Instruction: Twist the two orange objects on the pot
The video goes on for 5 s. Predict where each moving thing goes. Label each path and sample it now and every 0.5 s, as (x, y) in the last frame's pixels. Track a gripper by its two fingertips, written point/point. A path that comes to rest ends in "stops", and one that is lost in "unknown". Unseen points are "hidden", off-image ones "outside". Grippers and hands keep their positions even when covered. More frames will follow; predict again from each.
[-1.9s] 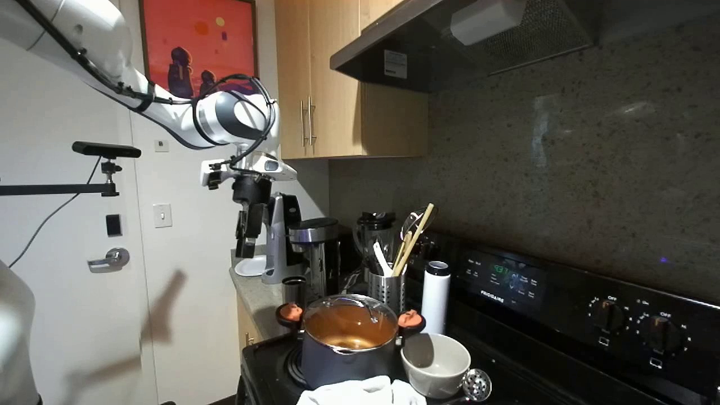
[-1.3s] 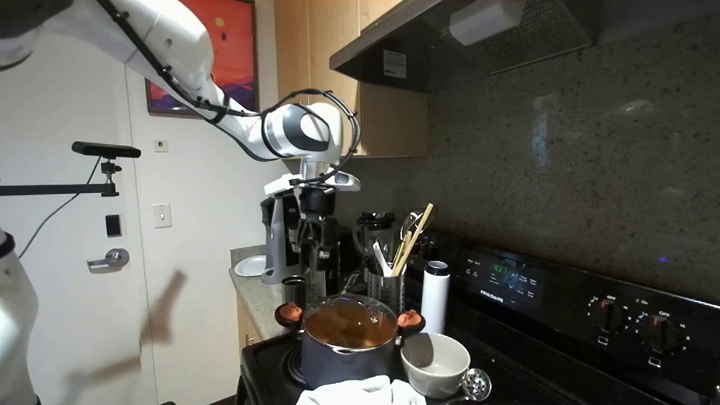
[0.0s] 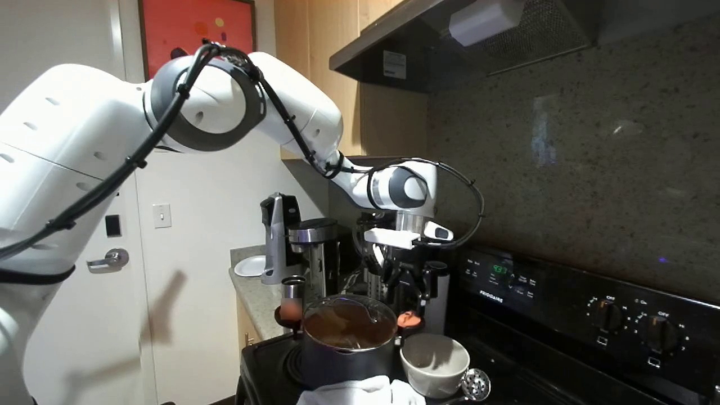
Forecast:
gripper: (419, 315)/(391, 304) (428, 320)/(398, 307) (422, 318)/(392, 305) (418, 322)/(390, 309) (403, 319)/(392, 314) (400, 317)/(395, 315) (400, 318)/(396, 316) (397, 316)/(393, 313) (394, 314)/(391, 311) (391, 312)/(390, 309) (390, 309)/(390, 307)

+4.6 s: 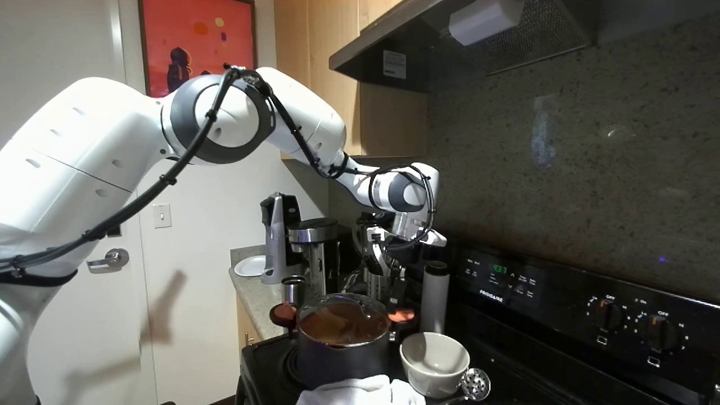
gripper: (391, 311)/(390, 309) (390, 309)/(390, 307) (389, 309)/(391, 307) (389, 308)/(391, 306) (384, 310)/(390, 305) (378, 294)/(391, 284) (352, 272)/(360, 265) (310, 266)/(311, 259) (291, 276)/(280, 265) (285, 287)/(267, 274) (287, 305)/(260, 290)

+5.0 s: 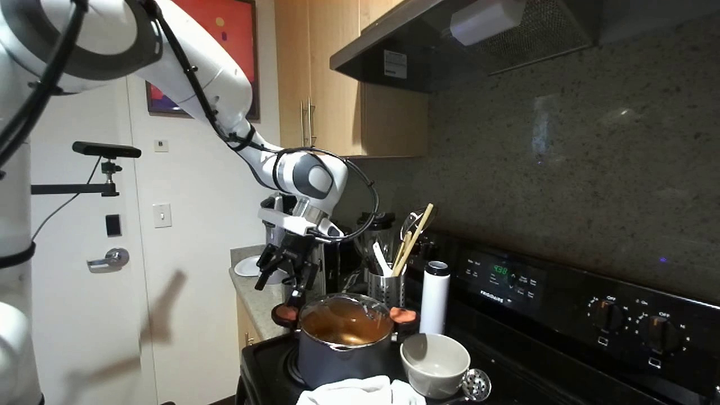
gripper: (287, 305)/(260, 290) (289, 307)/(264, 292) (285, 301)/(273, 288) (280, 301)/(282, 287) (285, 304)/(298, 290) (283, 310)/(302, 298) (281, 309)/(300, 296) (278, 309)/(304, 298) (272, 313)/(302, 302) (283, 314)/(302, 307) (291, 312)/(297, 309)

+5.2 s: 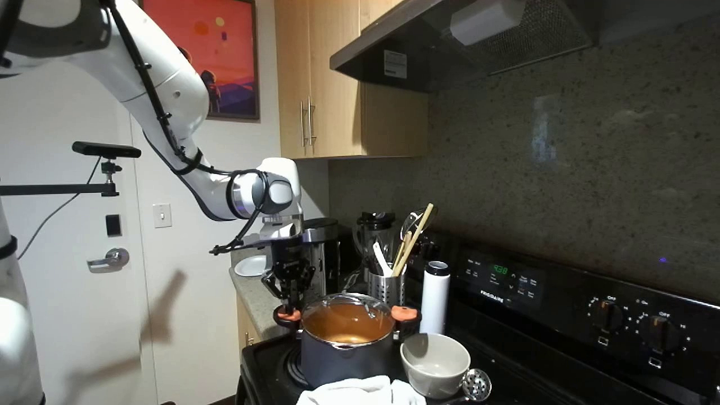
orange pot latch: (405, 314) (406, 314) (409, 315) (409, 315) (408, 314) (414, 319) stops
orange pot latch: (289, 314) (291, 314) (295, 313) (296, 312) (294, 311) (300, 309) (305, 307) stops
gripper: (291, 312)/(297, 309) (292, 311)/(298, 309) (298, 310)/(302, 307) (300, 310)/(302, 307) (300, 310)/(301, 307) (307, 307)/(307, 303) (312, 305)/(309, 301) (313, 304)/(309, 301) (317, 307)/(308, 301) (324, 303)/(310, 289) (323, 276)/(318, 261)

